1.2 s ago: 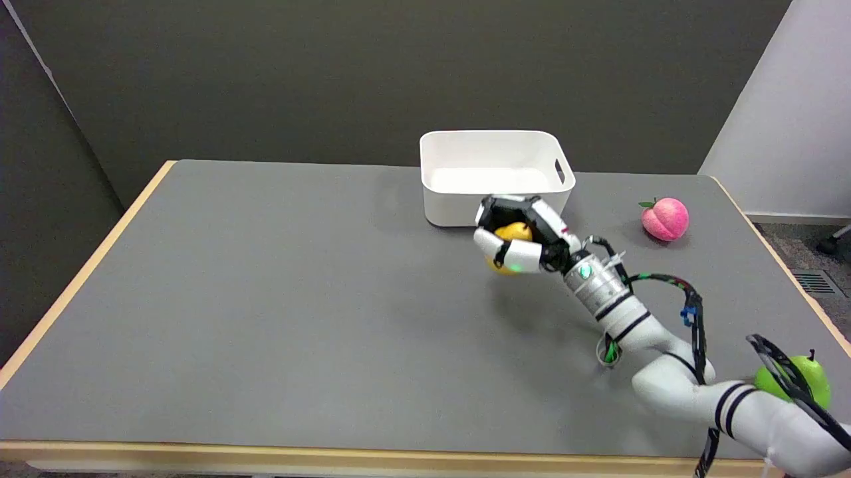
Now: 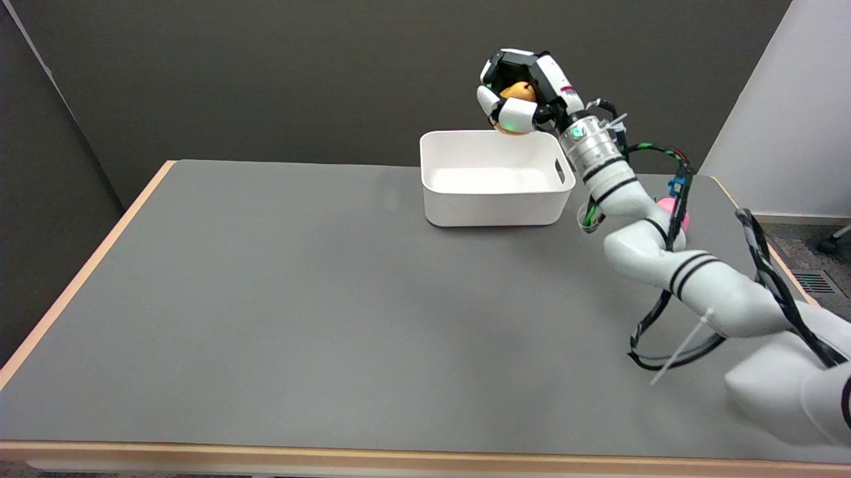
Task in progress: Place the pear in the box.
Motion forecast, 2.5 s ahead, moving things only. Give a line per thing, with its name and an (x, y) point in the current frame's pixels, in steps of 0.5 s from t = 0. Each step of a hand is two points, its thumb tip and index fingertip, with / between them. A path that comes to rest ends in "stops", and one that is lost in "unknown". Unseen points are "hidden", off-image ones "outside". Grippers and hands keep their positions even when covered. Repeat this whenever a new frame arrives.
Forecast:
yellow pear: (516, 109) (518, 112) (526, 125) (530, 149) (532, 180) (535, 185)
white robot hand: (481, 92)/(484, 77) (484, 96)/(487, 84) (492, 113)/(498, 101) (496, 116)/(509, 99) (498, 97)/(515, 69) (499, 73)/(508, 45)

